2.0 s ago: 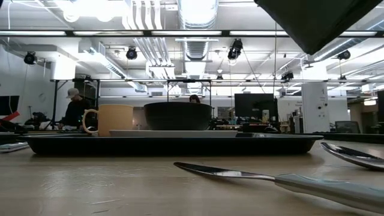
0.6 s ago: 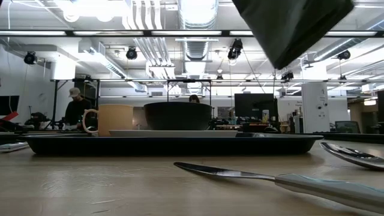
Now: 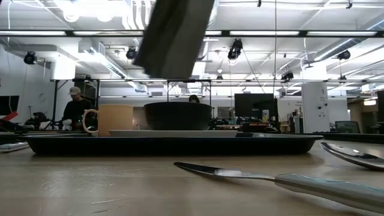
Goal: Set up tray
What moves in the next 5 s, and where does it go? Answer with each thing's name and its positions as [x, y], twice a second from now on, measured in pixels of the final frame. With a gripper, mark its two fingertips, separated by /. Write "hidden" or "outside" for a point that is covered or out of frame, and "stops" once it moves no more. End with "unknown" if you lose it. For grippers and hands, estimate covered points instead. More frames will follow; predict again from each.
gray cloth napkin: [175, 30] [239, 36] [229, 41] [226, 43] [228, 43] [243, 44] [285, 60] [309, 78] [272, 102] [269, 116] [267, 126]
robot's left gripper: outside outside outside outside outside outside outside [140, 6]/[138, 3] [135, 22]/[133, 19] [132, 16]/[129, 12] [130, 13]/[126, 9]
robot's right gripper: outside outside outside outside outside/[225, 6] outside [261, 8]/[261, 8] [270, 40]/[270, 40] [257, 81]/[257, 81] [250, 107]/[250, 107] [240, 123]/[240, 123]

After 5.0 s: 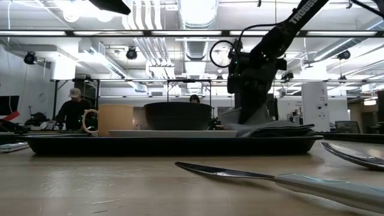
gray cloth napkin: [267, 126] [269, 128] [271, 129] [274, 131] stops
robot's left gripper: [130, 13]/[126, 9] [128, 10]/[123, 6] [128, 11]/[123, 6] [127, 12]/[123, 7] [128, 13]/[124, 8] [125, 25]/[121, 20] [128, 22]/[124, 18] [131, 22]/[129, 18] [101, 67]/[105, 66] [89, 93]/[96, 90] [72, 78]/[81, 78]
robot's right gripper: [240, 123]/[240, 123] [240, 121]/[240, 123] [245, 106]/[247, 110] [253, 119]/[254, 123] [259, 112]/[259, 115] [253, 122]/[253, 122] [250, 146]/[250, 146] [246, 125]/[246, 125] [251, 82]/[252, 83] [252, 74]/[256, 74] [254, 76]/[257, 74]

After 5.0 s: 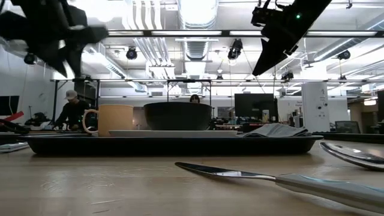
fork with teal and gray handle: [12, 147] [12, 147] [12, 147] [12, 147] [12, 147] [13, 147] [20, 148] [22, 147] [17, 147] [19, 120] [87, 73]
robot's left gripper: [72, 78]/[81, 78] [42, 101]/[54, 103] [71, 96]/[81, 97] [34, 128]/[48, 129] [22, 146]/[36, 146] [29, 148]/[43, 148] [28, 151]/[43, 150] [23, 153]/[38, 153] [25, 153]/[27, 153] [39, 119]/[41, 120] [95, 71]/[96, 71]
robot's right gripper: [254, 76]/[257, 74] [253, 75]/[256, 73] [253, 76]/[255, 73] [254, 76]/[255, 73] [254, 76]/[255, 73] [254, 76]/[255, 73] [254, 76]/[256, 73] [254, 76]/[255, 73] [252, 75]/[253, 72] [252, 74]/[253, 72] [237, 62]/[239, 62]

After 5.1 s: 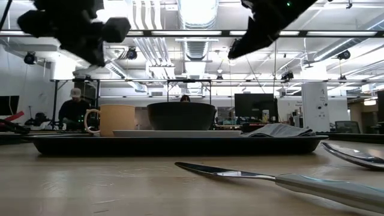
fork with teal and gray handle: [101, 64] [136, 22] [150, 20] [159, 29] [169, 46] [173, 45] [175, 45] [177, 45] [212, 39] [247, 63] [253, 91]
robot's left gripper: [102, 66]/[103, 66] [144, 15]/[145, 15] [155, 13]/[156, 13] [162, 23]/[164, 23] [172, 35]/[173, 35] [175, 33]/[177, 33] [178, 33]/[180, 33] [179, 32]/[180, 32] [170, 27]/[181, 28] [162, 21]/[177, 24] [156, 8]/[171, 10]
robot's right gripper: [232, 56]/[234, 57] [211, 20]/[216, 28] [189, 8]/[195, 17] [187, 0]/[194, 9] [191, 13]/[197, 21] [195, 22]/[199, 28] [185, 19]/[189, 26] [179, 27]/[180, 29] [213, 30]/[214, 30] [245, 62]/[245, 63] [242, 97]/[242, 97]

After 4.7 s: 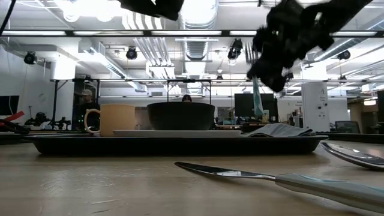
fork with teal and gray handle: [255, 81] [251, 97] [247, 113] [249, 131] [250, 134] stops
robot's left gripper: [159, 14]/[174, 16] [156, 7]/[171, 9] [156, 6]/[171, 8] [155, 3]/[170, 4] [155, 3]/[170, 4] [154, 1]/[169, 2] outside outside stops
robot's right gripper: [247, 77]/[247, 78] [238, 104]/[238, 105] [239, 111]/[239, 115] [243, 117]/[244, 122] [235, 115]/[237, 118] [230, 124]/[233, 126] [228, 129]/[231, 129] [235, 121]/[238, 122] [228, 115]/[230, 115] [226, 114]/[226, 114] [222, 123]/[222, 123]

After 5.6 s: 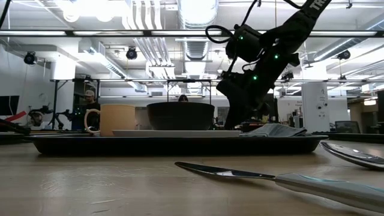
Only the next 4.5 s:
table knife with teal and gray handle: [288, 182] [288, 182] [288, 182] [288, 182] [288, 182] [288, 182] [288, 182] [288, 182] [286, 183] [280, 185]
robot's left gripper: outside outside outside outside outside outside outside [111, 5]/[120, 4] stops
robot's right gripper: [226, 129]/[226, 129] [233, 131]/[233, 131] [259, 130]/[259, 130] [260, 140]/[260, 140] [269, 118]/[269, 118] [263, 62]/[266, 68] [251, 86]/[265, 93] [311, 145]/[322, 144] [323, 191]/[336, 183] [305, 197]/[307, 195]

